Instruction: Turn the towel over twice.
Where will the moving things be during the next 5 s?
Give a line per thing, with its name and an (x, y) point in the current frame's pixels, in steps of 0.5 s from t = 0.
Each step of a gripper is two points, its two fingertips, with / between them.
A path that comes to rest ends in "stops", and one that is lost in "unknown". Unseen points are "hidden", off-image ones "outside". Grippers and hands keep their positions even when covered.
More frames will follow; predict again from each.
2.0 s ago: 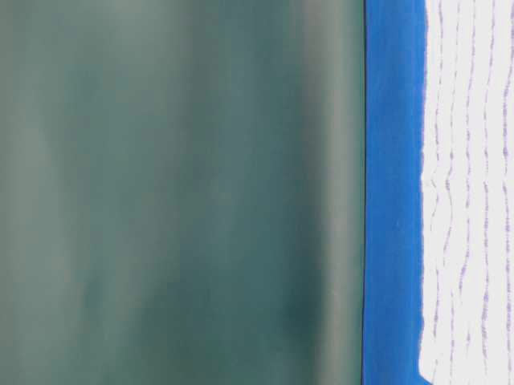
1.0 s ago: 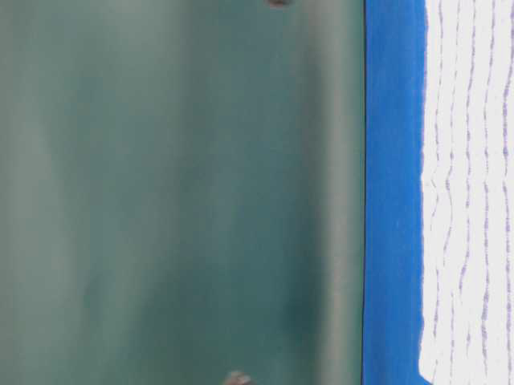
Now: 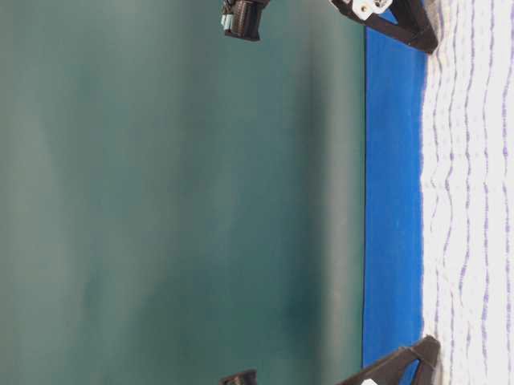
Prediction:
blue-striped white towel: (471, 192) (469, 192) (435, 194) (375, 202) (307, 206) (298, 206) (353, 199) (409, 193) (445, 194) (462, 195) (462, 195)
left gripper: (437, 342)/(430, 338) (433, 346)/(427, 342) (347, 342)/(342, 339) (252, 336)/(246, 333) (190, 334)/(184, 331) (157, 336)/(150, 333) outside outside outside outside outside
right gripper: (431, 51)/(434, 45) (426, 51)/(429, 46) (367, 56)/(370, 52) (274, 77)/(277, 73) (199, 90)/(202, 85) (165, 87)/(168, 83) outside outside outside outside outside

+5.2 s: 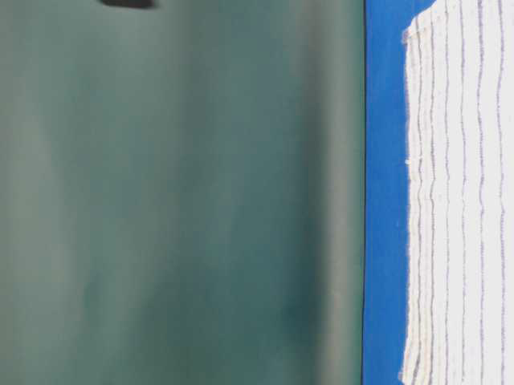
blue-striped white towel: (462, 195) (462, 195) (462, 195) (462, 195) (462, 195) (462, 195) (459, 194) (432, 198) (360, 193) (289, 193) (278, 200)
left gripper: outside outside outside (367, 369)/(336, 366) (386, 364)/(363, 361) (420, 356)/(410, 352) (423, 355)/(417, 350) (353, 341)/(348, 337) (262, 329)/(257, 326) (180, 329)/(174, 326) (172, 352)/(166, 348)
right gripper: outside outside (280, 19)/(269, 28) (329, 44)/(321, 49) (381, 67)/(378, 67) (410, 76)/(412, 71) (412, 72)/(416, 67) (365, 70)/(369, 65) (268, 66)/(271, 61) (175, 61)/(179, 56) (182, 50)/(186, 45)

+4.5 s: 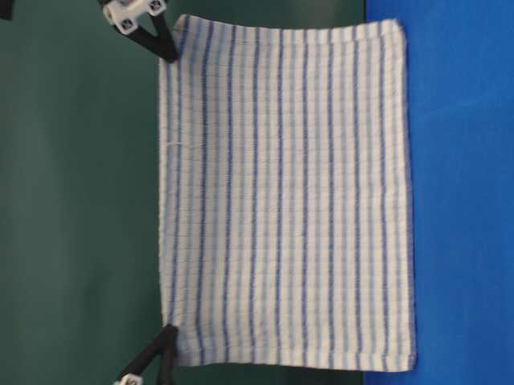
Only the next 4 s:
blue-striped white towel: (287, 194) (278, 200) (359, 196) (439, 193) (468, 195) stops
left gripper: (176, 330)/(170, 326) (172, 353)/(166, 350) outside outside outside outside outside outside outside
right gripper: (172, 60)/(176, 56) (182, 49)/(186, 44) outside outside outside outside outside outside outside

